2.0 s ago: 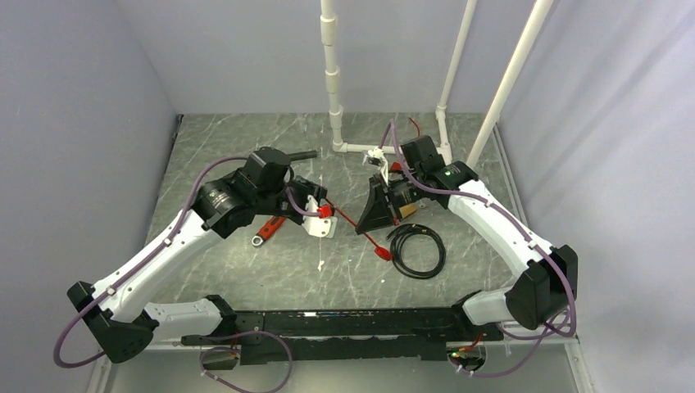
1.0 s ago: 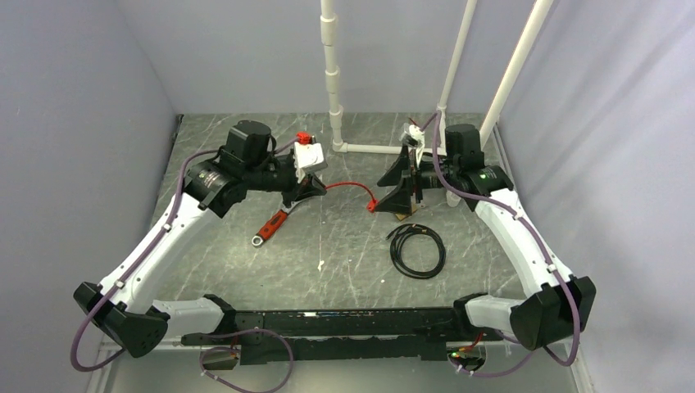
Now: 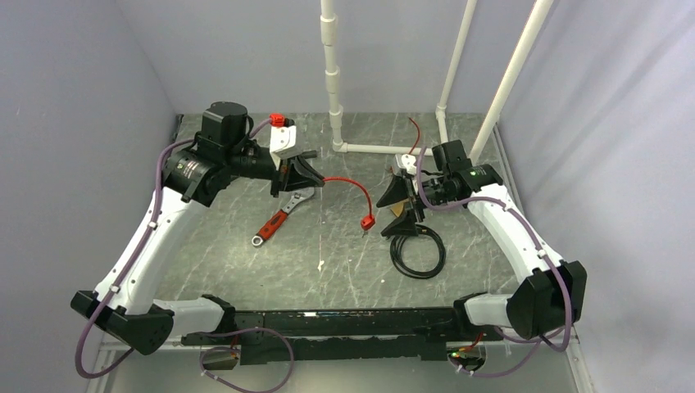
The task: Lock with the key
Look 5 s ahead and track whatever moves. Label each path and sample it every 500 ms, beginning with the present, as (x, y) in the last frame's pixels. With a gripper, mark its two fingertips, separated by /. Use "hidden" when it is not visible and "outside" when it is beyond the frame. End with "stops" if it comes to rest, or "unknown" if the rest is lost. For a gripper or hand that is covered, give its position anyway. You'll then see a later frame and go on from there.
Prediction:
red cable padlock: (355, 199) (356, 193) (354, 188) (359, 178) (364, 168) (367, 160) (364, 158) (360, 157) (353, 159) (351, 160) (347, 163)
small silver keys: (364, 233) (367, 229) (363, 229) (356, 216) (349, 202) (344, 192) (343, 191) (343, 191) (346, 194) stops
robot's left gripper: (324, 181)/(324, 182) (325, 174)/(325, 174) (324, 160)/(324, 161) (338, 158)/(338, 158) (357, 163)/(357, 163) (358, 159)/(359, 159) (357, 160)/(357, 161) (350, 158)/(350, 158) (344, 165)/(344, 165) (324, 138)/(332, 159) (341, 158)/(346, 176)
robot's right gripper: (381, 233)/(377, 207) (372, 235)/(367, 214) (366, 220)/(365, 218) (357, 192)/(358, 189) (349, 188)/(349, 185) (347, 185)/(347, 182) (346, 186)/(346, 182) (347, 181)/(347, 178) (349, 183)/(349, 181) (352, 182)/(352, 179) (349, 189)/(348, 186)

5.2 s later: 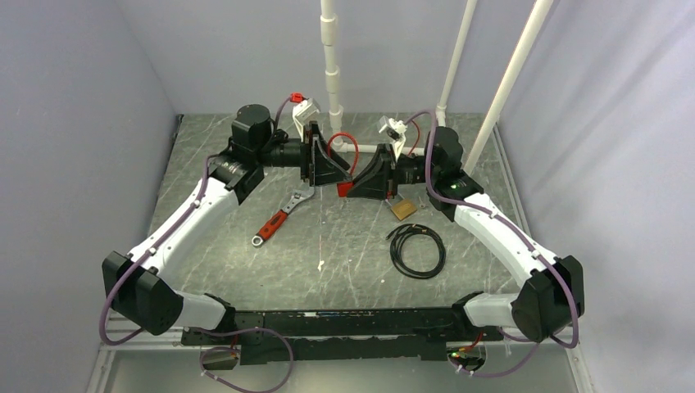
red cable padlock: (344, 165) (343, 162) (341, 160) (342, 159) (344, 155) (345, 152) (345, 150) (350, 142) (368, 115) stops
small silver keys: (344, 202) (344, 200) (343, 198) (343, 196) hidden hidden hidden hidden (354, 150) stops
robot's left gripper: (349, 166)/(351, 177) (351, 170)/(351, 170) (349, 167)/(349, 167) (350, 168)/(350, 168) (347, 164)/(348, 172) (334, 158)/(336, 166) (335, 162)/(335, 162) (322, 143)/(329, 155) (330, 149)/(335, 158) (347, 150)/(353, 156) (353, 150)/(353, 150)
robot's right gripper: (347, 191)/(346, 188) (348, 194)/(346, 180) (343, 192)/(341, 178) (338, 189)/(336, 180) (337, 187)/(336, 184) (338, 186)/(338, 183) (340, 187)/(339, 184) (342, 163)/(343, 161) (351, 134)/(353, 133) (346, 135)/(348, 135) (344, 137)/(345, 136)

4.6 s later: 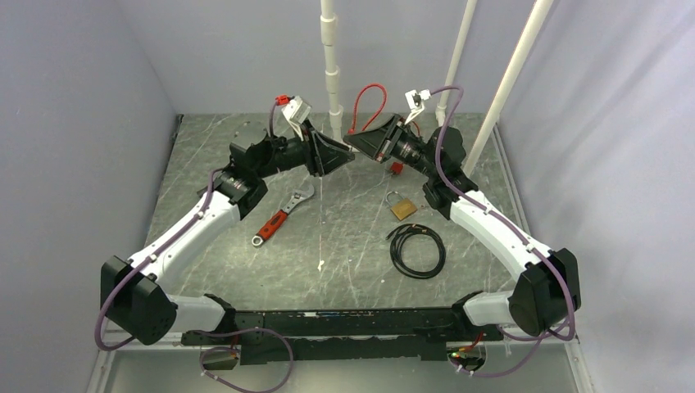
small silver keys: (352, 151) (354, 155) (360, 162) (357, 165) (355, 167) (353, 169) (352, 170) (354, 171) (357, 174) (361, 179) (363, 179)
robot's left gripper: (348, 148)/(354, 155) (353, 150)/(353, 150) (356, 157)/(356, 157) (336, 164)/(335, 171) (329, 157)/(330, 170) (350, 162)/(351, 172) (355, 161)/(355, 170) (357, 165)/(357, 165) (357, 172)/(357, 172) (361, 173)/(361, 173) (363, 174)/(363, 174)
robot's right gripper: (345, 136)/(347, 136) (344, 137)/(346, 136) (347, 145)/(347, 143) (349, 154)/(349, 151) (347, 159)/(348, 156) (344, 155)/(344, 153) (343, 154)/(343, 151) (345, 152)/(345, 149) (347, 155)/(346, 152) stops

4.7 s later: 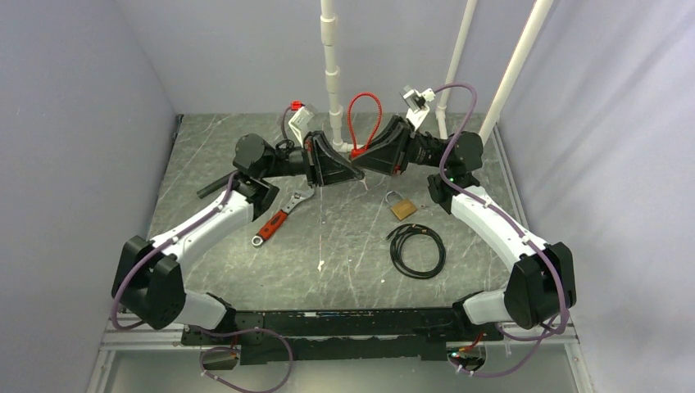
red cable padlock: (363, 127) (363, 123) (365, 116) (359, 138) (354, 160) (349, 182) (352, 195) (356, 207) stops
small silver keys: (364, 182) (362, 177) (361, 173) (344, 181) (328, 189) (313, 196) (313, 196) (313, 196) (316, 196) (350, 209) (368, 216)
robot's left gripper: (363, 176)/(363, 176) (356, 167)/(356, 167) (359, 171)/(359, 171) (357, 196)/(357, 196) (315, 183)/(315, 183) (311, 192)/(311, 192) (312, 193)/(312, 193) (312, 192)/(312, 192) (313, 192)/(313, 192) (349, 207)/(349, 207) (372, 213)/(372, 213)
robot's right gripper: (351, 158)/(350, 155) (348, 148)/(349, 146) (348, 143)/(349, 141) (358, 125)/(357, 122) (345, 172)/(346, 171) (344, 203)/(347, 203) (349, 219)/(352, 220) (349, 221)/(357, 224) (350, 211)/(366, 213) (380, 187)/(398, 186) (394, 191)/(413, 191)

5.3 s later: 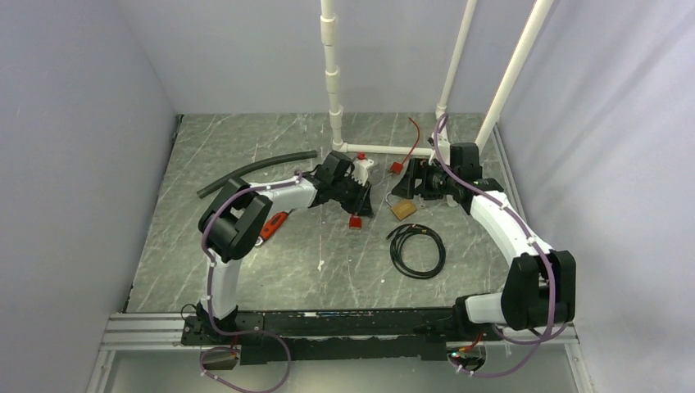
red cable padlock: (407, 149) (407, 149) (407, 149) (407, 149) (407, 150) (405, 145) (396, 148) (384, 171) (375, 187) (368, 198) (365, 198)
robot's left gripper: (370, 212)/(373, 215) (354, 190)/(368, 199) (330, 184)/(347, 199) (328, 190)/(344, 205) (325, 189)/(341, 204) (320, 185)/(337, 201) (315, 165)/(328, 188) (310, 159)/(316, 185) (316, 181)/(320, 200) (317, 187)/(320, 203) (317, 190)/(320, 202)
robot's right gripper: (393, 191)/(413, 191) (394, 172)/(416, 176) (393, 167)/(409, 171) (403, 154)/(415, 158) (403, 163)/(409, 164) (406, 163)/(406, 163) (409, 157)/(409, 157) (402, 189)/(402, 188) (393, 199)/(393, 199) stops

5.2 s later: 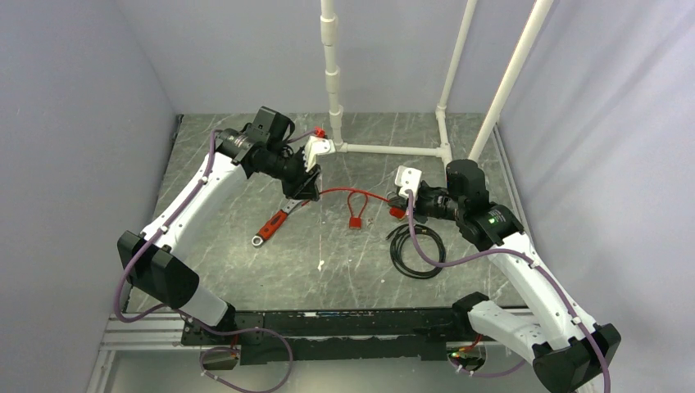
red cable padlock: (364, 199) (322, 198) (304, 217) (302, 220) (302, 220) (305, 218) (305, 196) (303, 163) (307, 145) (315, 145) (318, 144)
robot's left gripper: (318, 194)/(319, 199) (308, 182)/(308, 182) (309, 171)/(309, 171) (298, 200)/(298, 219) (299, 220)/(294, 232) (302, 223)/(298, 230) (306, 213)/(306, 213) (307, 159)/(307, 159) (308, 129)/(308, 129) (316, 132)/(317, 132) (306, 141)/(326, 140)
robot's right gripper: (389, 202)/(389, 202) (380, 222)/(388, 192) (373, 221)/(383, 189) (375, 220)/(386, 190) (383, 214)/(397, 189) (387, 213)/(400, 191) (387, 210)/(400, 189) (382, 185)/(398, 167) (340, 175)/(356, 156) (307, 166)/(318, 154) (327, 163)/(328, 162)

